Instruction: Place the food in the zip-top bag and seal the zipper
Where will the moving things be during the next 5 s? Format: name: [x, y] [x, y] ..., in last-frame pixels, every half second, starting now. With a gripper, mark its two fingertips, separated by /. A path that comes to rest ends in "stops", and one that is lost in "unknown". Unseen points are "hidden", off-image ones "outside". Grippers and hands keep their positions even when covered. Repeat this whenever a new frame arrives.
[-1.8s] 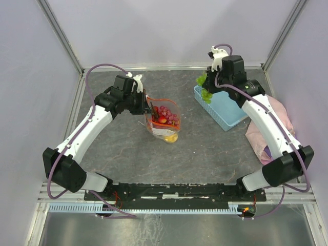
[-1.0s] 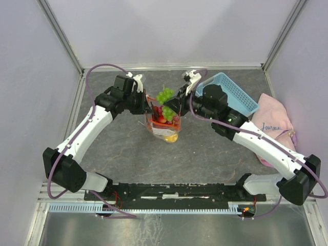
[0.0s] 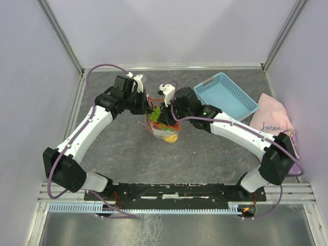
green grape bunch: [160, 118] [161, 119] [161, 121] [163, 122] [167, 124] [173, 126] [178, 127] [181, 127] [182, 128] [181, 128] [179, 130]
clear zip-top bag with orange zipper: [163, 120] [163, 120] [163, 120] [164, 121] [166, 123] [171, 125] [178, 126] [182, 126] [182, 126] [180, 126] [176, 128]
robot's left gripper: [152, 112]/[152, 112] [152, 112]/[152, 112] [152, 112]/[152, 112] [152, 112]/[152, 112] [151, 111]/[151, 111] [134, 104]/[142, 103] [138, 111]/[146, 109] [147, 114]/[153, 119] [155, 116]/[157, 121] [155, 116]/[155, 116] [152, 120]/[152, 120]
robot's right gripper: [158, 120]/[159, 119] [157, 122]/[166, 114] [172, 130]/[182, 119] [174, 132]/[181, 126] [181, 119]/[181, 119] [187, 120]/[187, 120] [192, 116]/[192, 116] [196, 116]/[196, 116] [195, 116]/[195, 116] [198, 116]/[198, 116] [198, 119]/[202, 115]

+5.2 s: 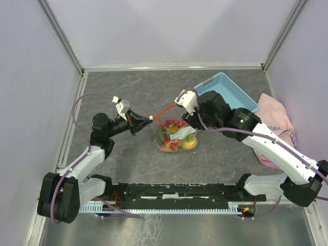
robot's left gripper: [152, 120]/[152, 120] [152, 121]/[152, 121] [153, 122]/[153, 122] [153, 122]/[153, 122] [152, 120]/[154, 123] [156, 123]/[158, 126] [158, 126]/[158, 126] [158, 126]/[158, 126] [157, 126]/[157, 126] [156, 125]/[156, 125] [156, 120]/[159, 126]
robot's right gripper: [191, 122]/[198, 112] [165, 128]/[170, 110] [156, 128]/[157, 110] [158, 123]/[158, 119] [160, 123]/[160, 123] [159, 124]/[159, 124] [155, 127]/[155, 122] [152, 125]/[152, 122] [152, 121]/[152, 121] [160, 121]/[160, 121] [161, 121]/[161, 121]

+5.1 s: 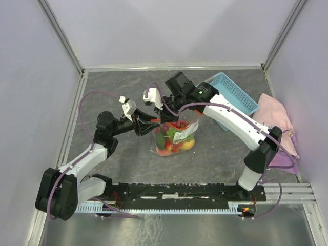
green grape bunch: [178, 134] [178, 134] [175, 133] [169, 133] [161, 130] [154, 128] [153, 130] [164, 128] [177, 129] stops
clear zip-top bag with orange zipper: [175, 134] [175, 133] [174, 132] [170, 128] [159, 126] [154, 122] [153, 125] [161, 124] [172, 127] [175, 127] [175, 127]
robot's left gripper: [157, 119]/[159, 124] [160, 121]/[160, 121] [156, 116]/[156, 116] [149, 109]/[149, 109] [138, 105]/[138, 105] [133, 102]/[133, 102] [133, 102]/[134, 102] [160, 101]/[160, 101] [172, 105]/[175, 106] [153, 93]/[163, 94] [111, 102]/[129, 100]
robot's right gripper: [160, 121]/[160, 121] [161, 120]/[161, 120] [169, 117]/[169, 117] [176, 119]/[176, 119] [181, 123]/[181, 123] [178, 126]/[178, 126] [177, 129]/[177, 129] [191, 131]/[191, 131] [199, 134]/[202, 133] [206, 125]/[225, 120] [235, 118]/[257, 119]

